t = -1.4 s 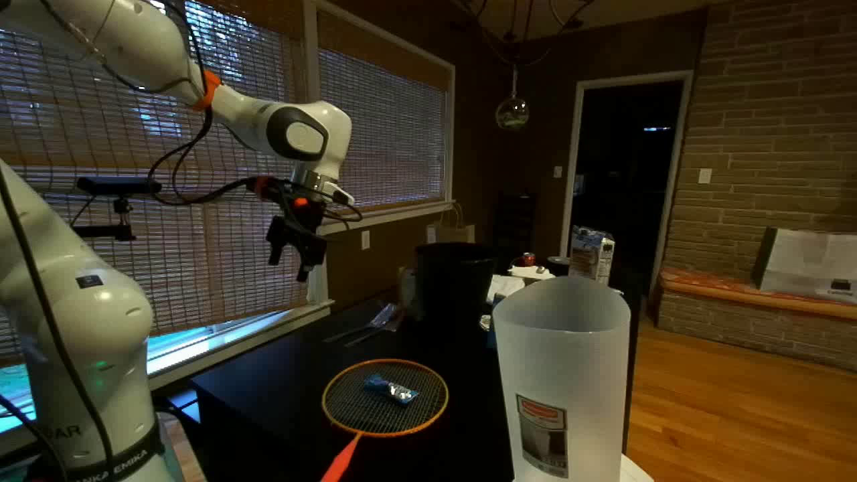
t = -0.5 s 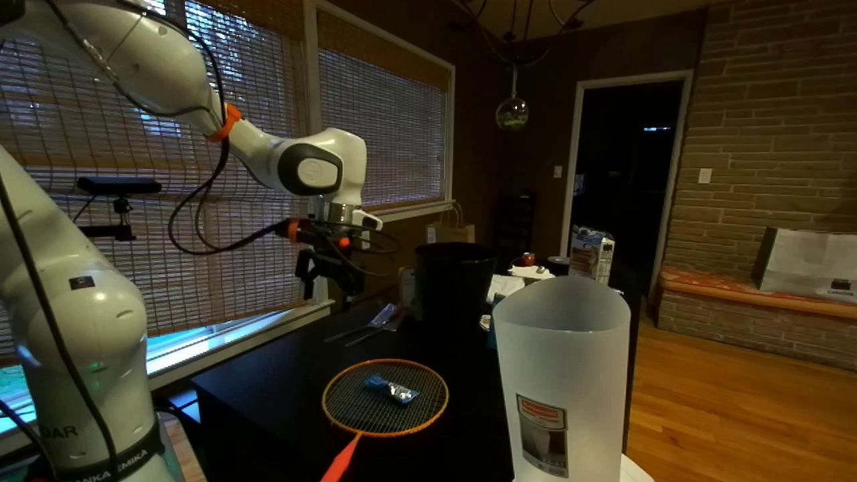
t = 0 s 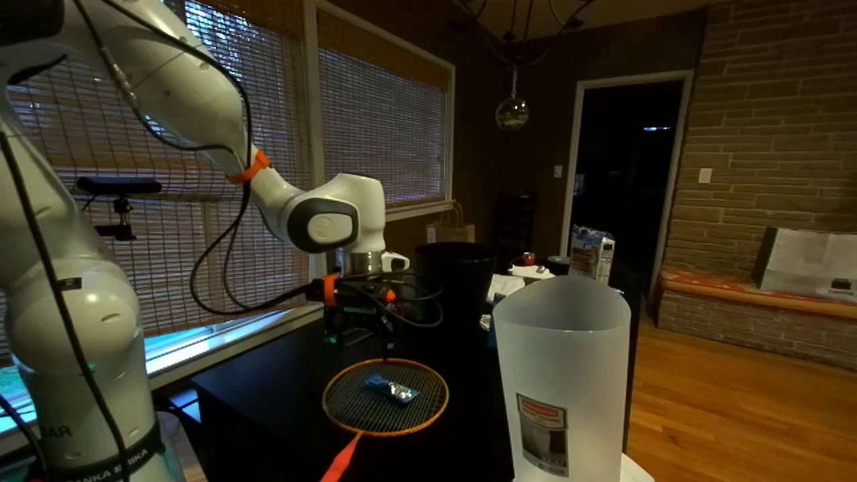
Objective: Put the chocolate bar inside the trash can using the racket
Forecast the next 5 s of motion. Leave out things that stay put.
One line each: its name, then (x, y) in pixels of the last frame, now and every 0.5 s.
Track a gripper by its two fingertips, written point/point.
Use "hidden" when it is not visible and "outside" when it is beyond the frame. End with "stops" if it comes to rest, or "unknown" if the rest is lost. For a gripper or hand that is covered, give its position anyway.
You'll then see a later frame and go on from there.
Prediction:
gripper: (385, 357)/(343, 353) (387, 360)/(345, 356) (386, 385)/(344, 378) (388, 412)/(346, 403) (389, 440)/(347, 429) (387, 453)/(346, 441) (384, 451)/(347, 439) (382, 448)/(347, 436) (376, 448)/(347, 439) (364, 450)/(355, 447) (363, 450)/(356, 448)

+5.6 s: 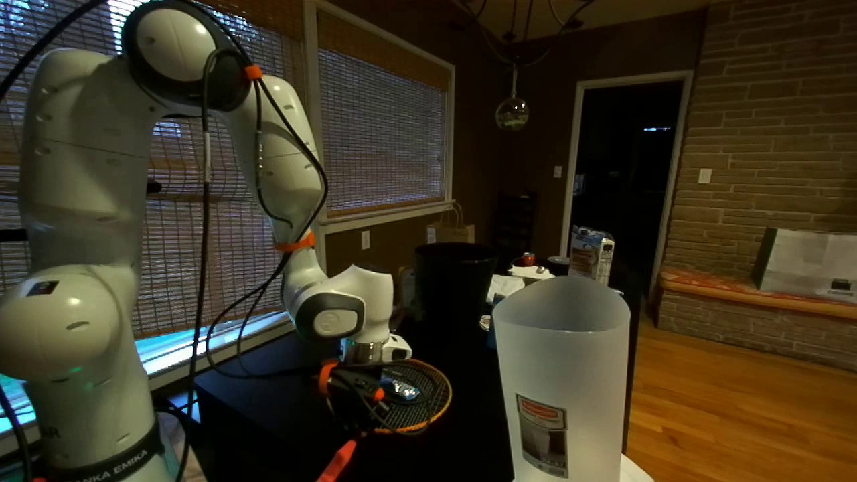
orange badminton racket: (375, 414) (376, 409) (379, 406) (379, 410) (379, 411) (379, 411) (379, 411) (378, 409) (376, 398) (385, 380) (388, 367)
chocolate bar in blue and silver wrapper: (395, 387) (398, 383) (402, 378) (400, 384) (399, 386) (399, 386) (400, 386) (400, 384) (400, 371) (408, 354) (410, 341)
gripper: (360, 443)/(354, 441) (363, 437)/(357, 434) (367, 428)/(361, 425) (365, 433)/(359, 431) (363, 441)/(357, 438) (367, 442)/(347, 433) (365, 440)/(357, 436) (364, 439)/(358, 436) (365, 416)/(360, 413) (376, 399)/(370, 397) (379, 386)/(373, 384)

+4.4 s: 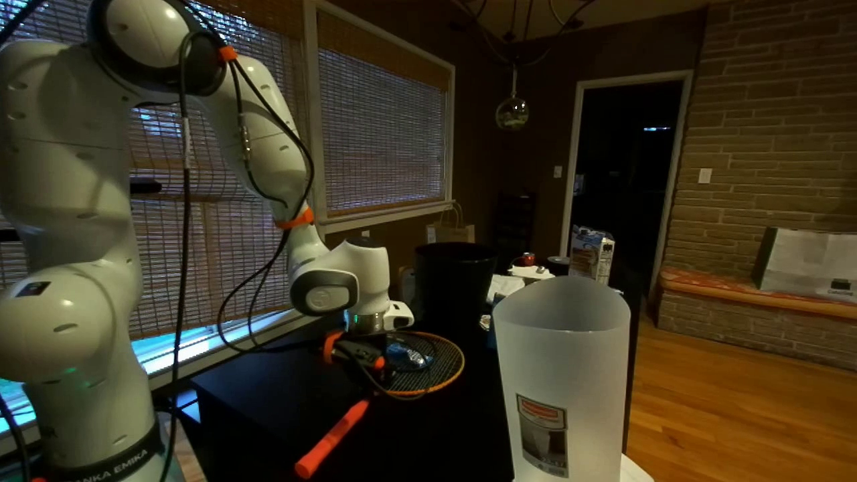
orange badminton racket: (384, 383) (387, 370) (391, 356) (394, 343) (395, 322) (397, 301) (399, 281) (405, 267) (410, 260) (415, 253) (419, 245)
chocolate bar in blue and silver wrapper: (407, 356) (410, 343) (413, 331) (415, 317) (416, 299) (417, 280) (418, 262) (422, 251) (426, 244) (430, 237) (434, 230)
gripper: (374, 401)/(369, 399) (378, 389)/(373, 388) (379, 377)/(374, 375) (383, 362)/(377, 360) (385, 341)/(379, 340) (390, 318)/(384, 317) (396, 293)/(390, 292) (402, 279)/(396, 279) (402, 281)/(396, 280) (411, 269)/(405, 268) (419, 257)/(413, 257)

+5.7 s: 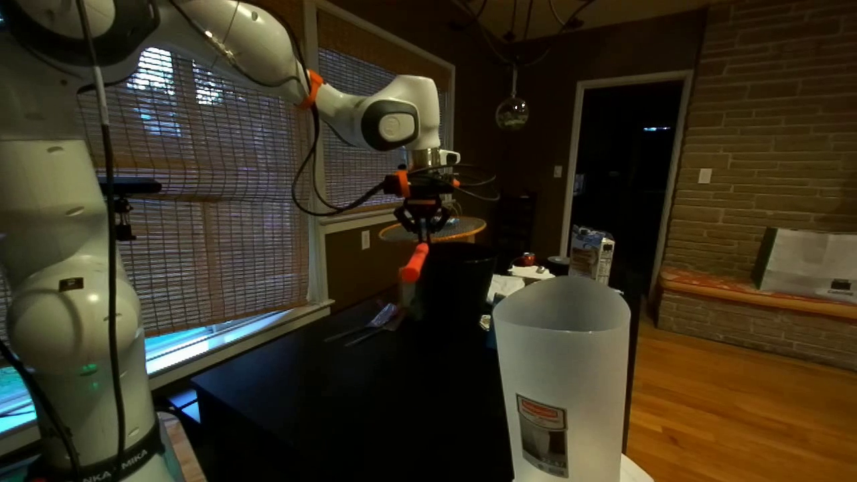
orange badminton racket: (428, 234) (443, 232) (457, 232) (466, 232) (472, 233) (477, 234) (480, 231) (481, 226) (482, 220) (485, 213) (489, 207)
chocolate bar in blue and silver wrapper: (441, 221) (452, 220) (462, 220) (466, 224) (460, 232) (455, 241) (453, 243) (455, 240) (456, 237) (458, 235) hidden
gripper: (430, 247)/(424, 247) (442, 243)/(437, 244) (457, 243)/(452, 243) (468, 241)/(463, 242) (476, 236)/(471, 238) (476, 243)/(472, 245) (476, 249)/(471, 251) (480, 239)/(475, 241) (481, 227)/(477, 229) (489, 221)/(485, 224) (493, 213)/(490, 217)

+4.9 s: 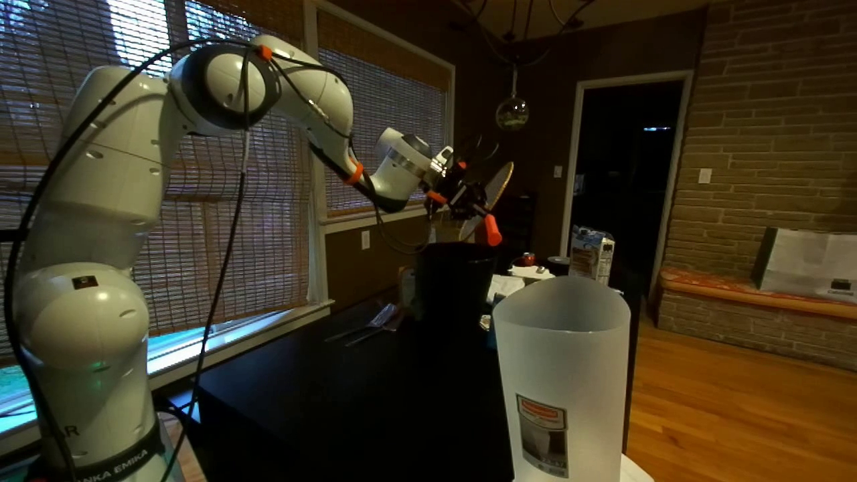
orange badminton racket: (487, 206) (493, 208) (492, 209) (475, 218) (448, 242) (414, 280) (388, 324) (382, 361) (389, 383) (391, 398) (391, 407)
gripper: (492, 214)/(489, 217) (496, 217)/(493, 221) (492, 221)/(488, 223) (473, 231)/(468, 232) (444, 253)/(439, 253) (407, 292)/(400, 291) (376, 342)/(369, 340) (374, 377)/(367, 375) (385, 400)/(379, 398) (383, 418)/(376, 416) (382, 430)/(376, 429)

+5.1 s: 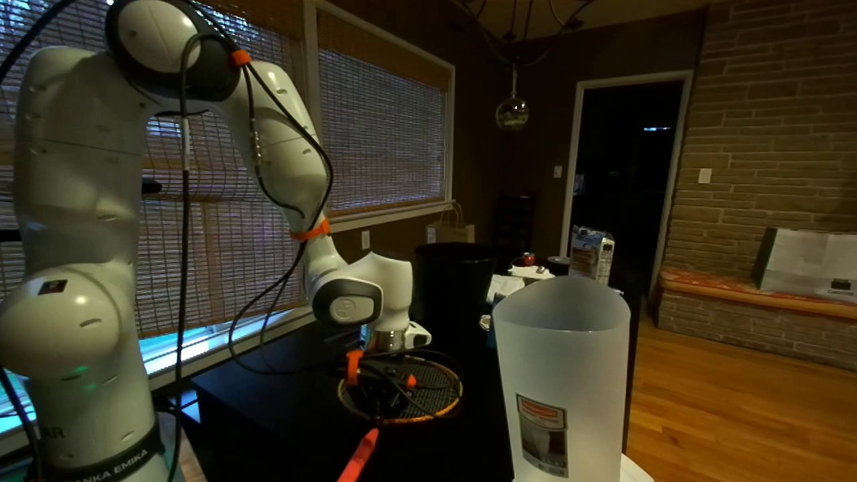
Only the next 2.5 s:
gripper: (382, 432)/(375, 430) (380, 440)/(374, 438) (379, 445)/(373, 443) (383, 447)/(367, 443) (411, 412)/(373, 407) (421, 336)/(379, 335)

